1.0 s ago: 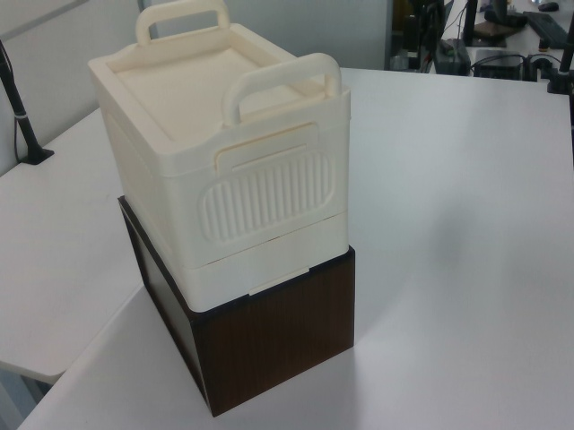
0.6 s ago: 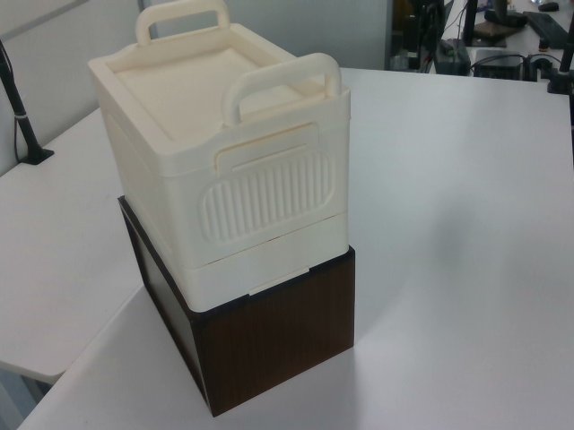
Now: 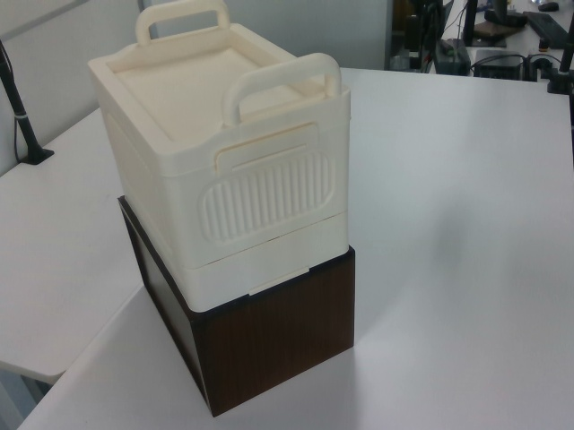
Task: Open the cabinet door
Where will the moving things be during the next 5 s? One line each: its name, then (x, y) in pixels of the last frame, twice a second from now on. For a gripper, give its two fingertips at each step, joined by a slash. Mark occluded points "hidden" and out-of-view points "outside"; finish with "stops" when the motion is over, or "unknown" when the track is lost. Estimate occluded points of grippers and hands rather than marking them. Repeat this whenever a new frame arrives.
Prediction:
cream plastic cabinet door: hidden hidden hidden hidden hidden hidden hidden (296, 125) (314, 118) (321, 112) (323, 108)
gripper: (431, 54)/(417, 72) (416, 61)/(407, 73) (383, 74)/(391, 89) (355, 108)/(380, 129) (338, 131)/(363, 153) (333, 136)/(346, 147) (338, 143)/(343, 147) (358, 138)/(363, 141) (396, 98)/(415, 110) (412, 50)/(441, 66) (401, 79)/(434, 98)

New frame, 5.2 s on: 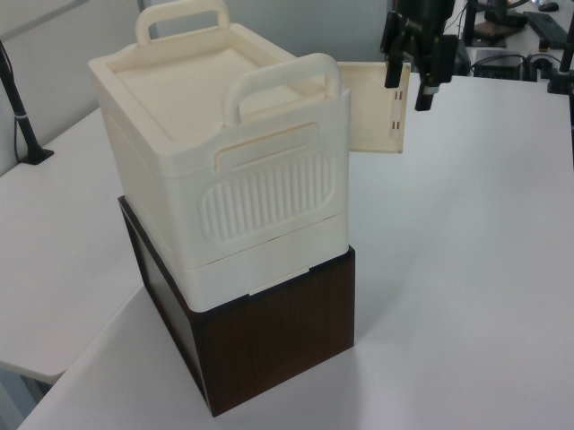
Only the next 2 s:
cream plastic cabinet door: (324, 106) (314, 90) (297, 81) (299, 82) (302, 83)
gripper: (392, 91)/(419, 112) (386, 71)/(397, 91) (394, 63)/(394, 83) (405, 67)/(398, 86) (411, 64)/(399, 82)

